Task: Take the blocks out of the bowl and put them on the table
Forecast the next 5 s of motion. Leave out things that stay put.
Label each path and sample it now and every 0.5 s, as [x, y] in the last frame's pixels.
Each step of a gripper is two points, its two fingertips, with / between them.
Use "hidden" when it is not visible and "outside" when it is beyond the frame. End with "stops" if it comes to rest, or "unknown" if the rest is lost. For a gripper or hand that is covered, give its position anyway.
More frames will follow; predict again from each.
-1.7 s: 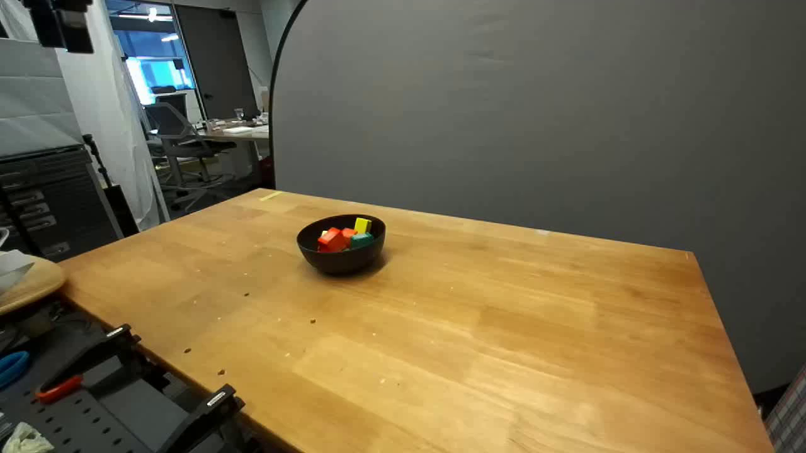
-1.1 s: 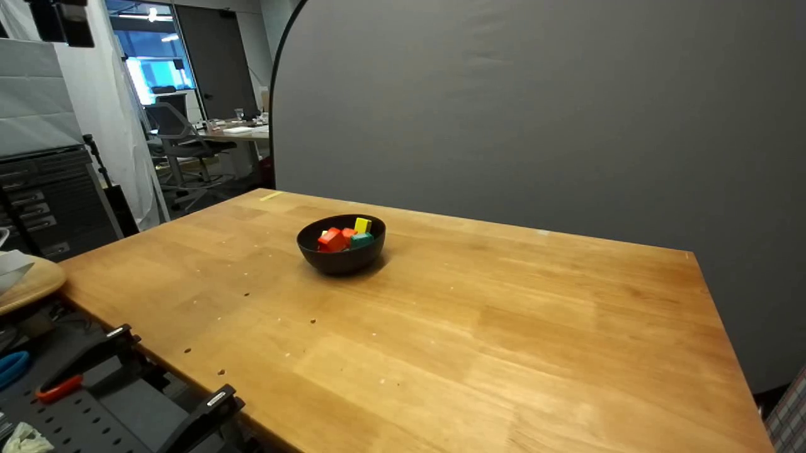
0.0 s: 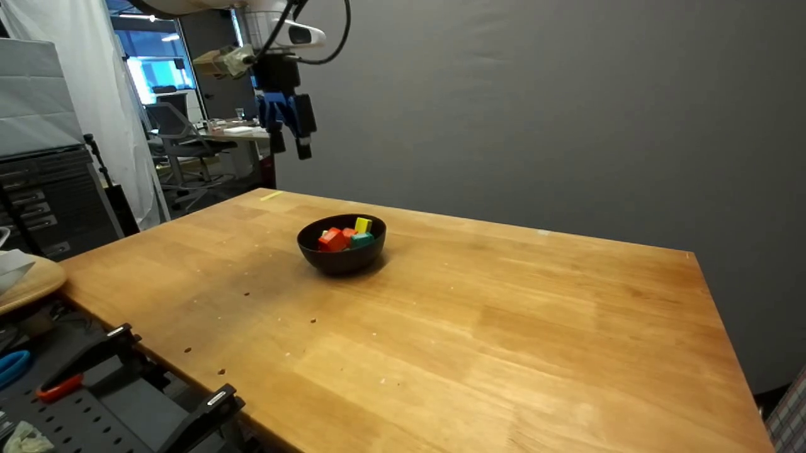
red block: [331, 239] [331, 239] [331, 239] [330, 239] [321, 240] [275, 249] [228, 258] stops
gripper: [307, 158]/[282, 153] [314, 173]/[290, 166] [336, 219]/[313, 208] [340, 247]/[321, 236] [330, 245]/[319, 238] [262, 189]/[249, 184] [226, 234]/[207, 228] [273, 230]/[245, 218] [310, 215]/[284, 203] [330, 237]/[307, 222] [351, 230]/[329, 213]

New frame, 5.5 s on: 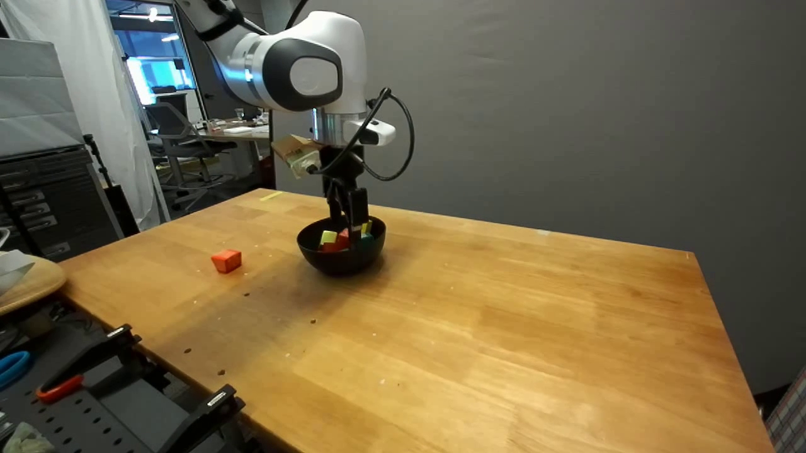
green block: [361, 242] [361, 242] [361, 242] [361, 242] [361, 242] [354, 242] [335, 234] [277, 183] [268, 204] [270, 213] [272, 223]
gripper: [356, 241]/[337, 223] [354, 252]/[343, 238] [348, 253]/[346, 250] [350, 251]/[345, 244] [362, 244]/[349, 228] [367, 247]/[361, 239] [338, 232]/[333, 226] [277, 180]/[268, 179] [273, 202]/[262, 202] [296, 203]/[273, 201] [329, 184]/[300, 182]

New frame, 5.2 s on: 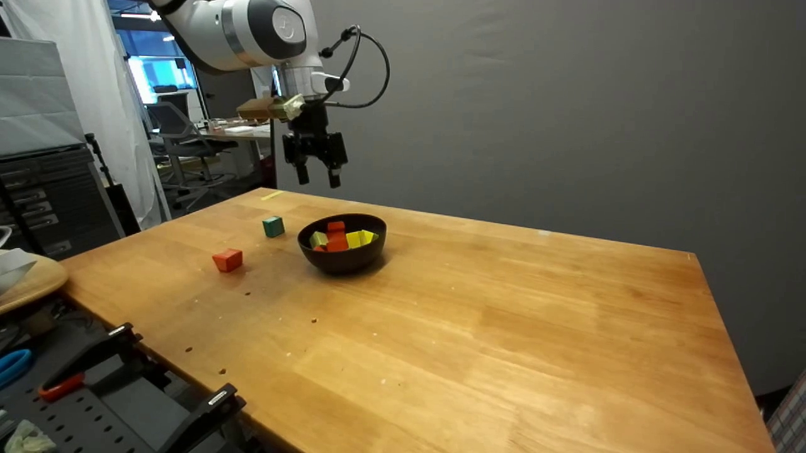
yellow block: [368, 238] [368, 238] [368, 238] [368, 238] hidden hidden hidden [349, 169] [345, 205] [346, 217] [346, 219]
gripper: [335, 187]/[306, 185] [339, 206]/[313, 201] [369, 231]/[351, 218] [374, 251]/[357, 236] [369, 256]/[357, 245] [366, 249]/[358, 244] [363, 190]/[353, 187] [348, 181]/[337, 179] [348, 217]/[336, 215] [353, 212]/[331, 209] [367, 186]/[338, 180]

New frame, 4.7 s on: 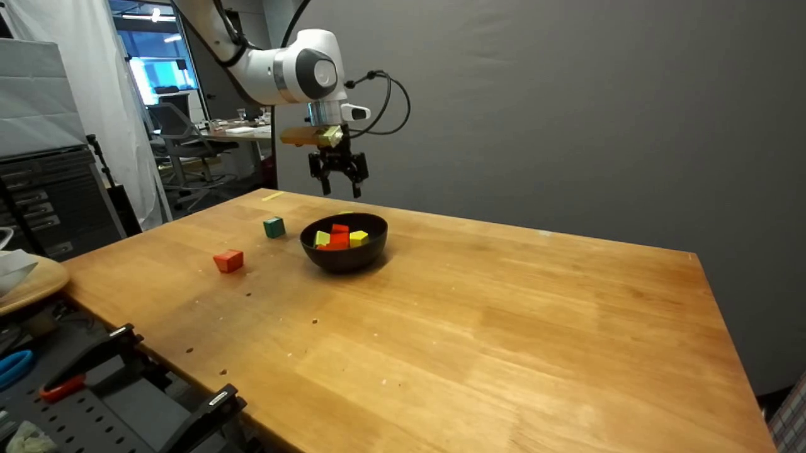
yellow block: [359, 239] [359, 239] [359, 239] [360, 239] [362, 239] [369, 228] [374, 223] [370, 235] stops
gripper: [356, 197]/[329, 195] [368, 196]/[341, 185] [367, 215]/[341, 202] [366, 245]/[342, 231] [358, 250]/[346, 243] [363, 237]/[354, 232] [380, 201]/[371, 196] [384, 202]/[372, 195] [367, 223]/[344, 210] [376, 246]/[355, 233] [380, 239]/[366, 230]

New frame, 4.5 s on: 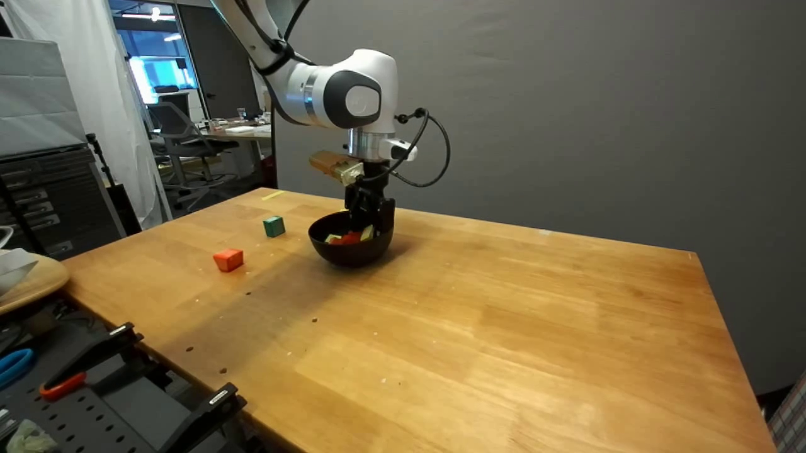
yellow block: [369, 235] [369, 233] [370, 225] [393, 204] [433, 208] [416, 247] [417, 255] stops
gripper: [377, 247]/[356, 234] [380, 238]/[367, 230] [380, 237]/[368, 229] [402, 190]/[390, 180] [452, 215]/[440, 205] [427, 249]/[416, 237] [412, 195]/[389, 189] [373, 204]/[344, 199] [384, 233]/[345, 228] [382, 231]/[341, 226] [378, 231]/[338, 229]

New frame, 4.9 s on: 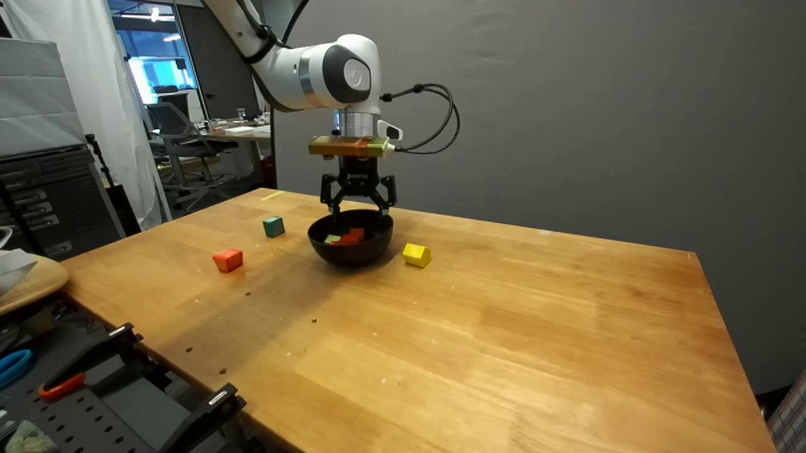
gripper: [380, 228]/[339, 227] [373, 241]/[334, 239] [373, 246]/[350, 246] [368, 245]/[364, 245] [375, 240]/[350, 239] [383, 232]/[347, 229] [377, 226]/[343, 221] [368, 234]/[334, 229] [363, 249]/[328, 242] [363, 247]/[330, 241] [355, 245]/[337, 242]

